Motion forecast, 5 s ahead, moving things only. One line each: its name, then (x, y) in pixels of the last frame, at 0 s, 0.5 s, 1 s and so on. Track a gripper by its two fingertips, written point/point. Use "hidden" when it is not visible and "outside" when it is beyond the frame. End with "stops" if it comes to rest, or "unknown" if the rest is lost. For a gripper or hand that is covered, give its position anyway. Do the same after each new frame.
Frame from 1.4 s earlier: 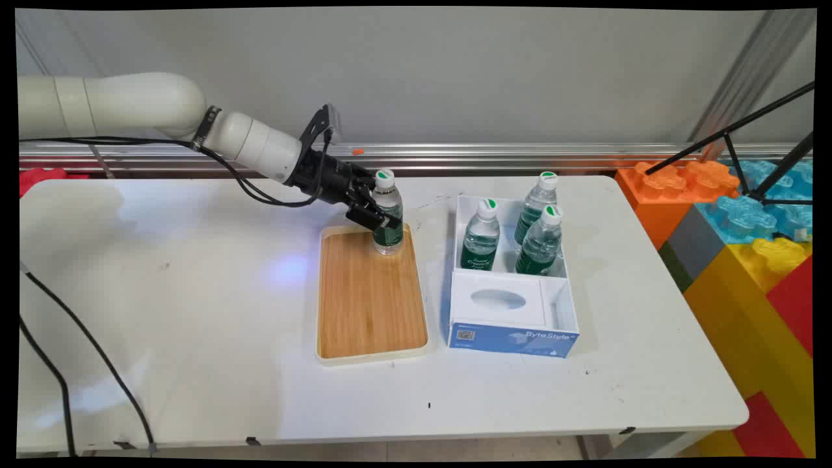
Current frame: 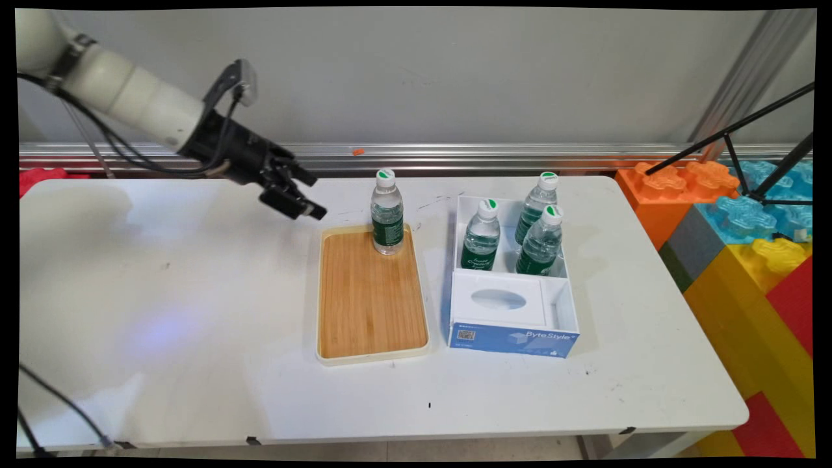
water bottle with green label: (480, 243) (480, 243) (480, 243) (480, 243) (480, 243) (480, 243) (480, 243) (481, 243) (481, 235) (478, 204) (453, 192)
black robot gripper: (324, 213)/(315, 179) (327, 230)/(314, 195) (378, 234)/(356, 194) (427, 239)/(400, 200) (469, 248)/(446, 212) (491, 253)/(468, 218) (500, 254)/(477, 220) (503, 251)/(484, 220) (501, 242)/(488, 217) (498, 213)/(483, 187) (473, 202)/(459, 174)

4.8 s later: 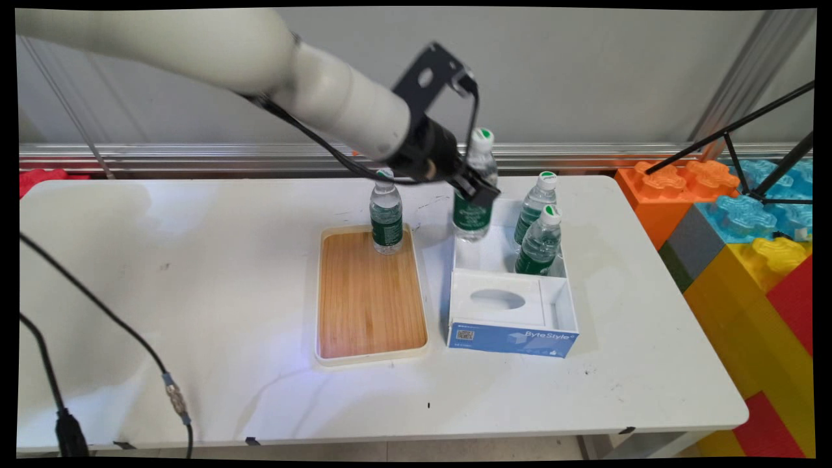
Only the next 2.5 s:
water bottle with green label: (476, 186) (418, 201) (386, 221) (392, 248) (398, 275) (402, 290)
black robot gripper: (497, 196)/(481, 169) (438, 212)/(426, 181) (405, 232)/(395, 200) (409, 261)/(399, 228) (414, 289)/(404, 257) (416, 304)/(407, 272)

